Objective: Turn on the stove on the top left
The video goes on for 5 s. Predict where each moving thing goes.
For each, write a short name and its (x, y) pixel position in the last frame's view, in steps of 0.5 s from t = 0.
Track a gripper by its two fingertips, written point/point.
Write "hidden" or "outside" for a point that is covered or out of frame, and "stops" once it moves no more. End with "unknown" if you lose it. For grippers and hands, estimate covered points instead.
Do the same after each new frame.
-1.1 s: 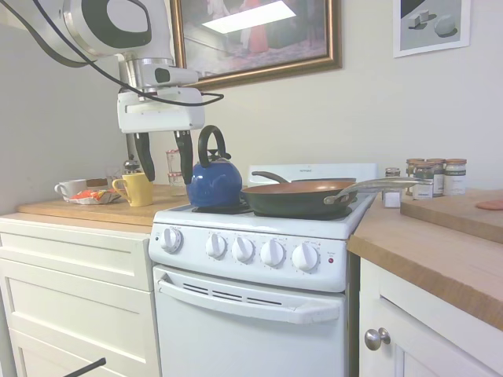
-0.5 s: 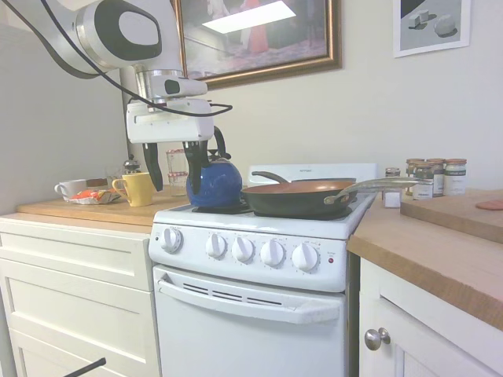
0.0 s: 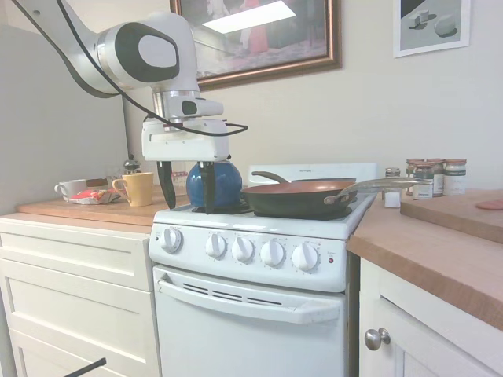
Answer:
gripper: (205, 208)/(176, 204) (211, 217)/(187, 214) (211, 222)/(201, 222) (215, 225)/(215, 225) (225, 235)/(225, 235) (234, 236)/(234, 236) (236, 237)/(236, 237) (237, 238)/(237, 238) (239, 237)/(239, 237) (238, 239)/(238, 239) (234, 238)/(234, 238)

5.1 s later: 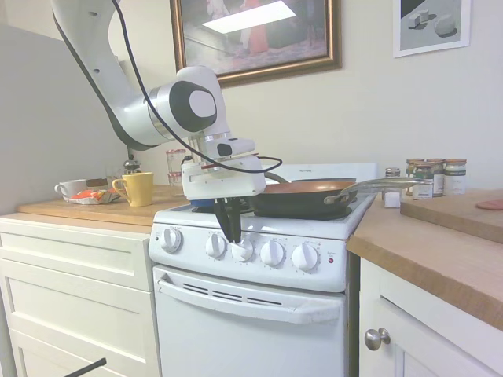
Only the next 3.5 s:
gripper: (234, 238)/(234, 238) (231, 240)/(231, 240) (230, 237)/(230, 237) (231, 245)/(231, 245) (235, 251)/(235, 251) (234, 249)/(234, 249) (226, 232)/(226, 232) (218, 221)/(216, 221)

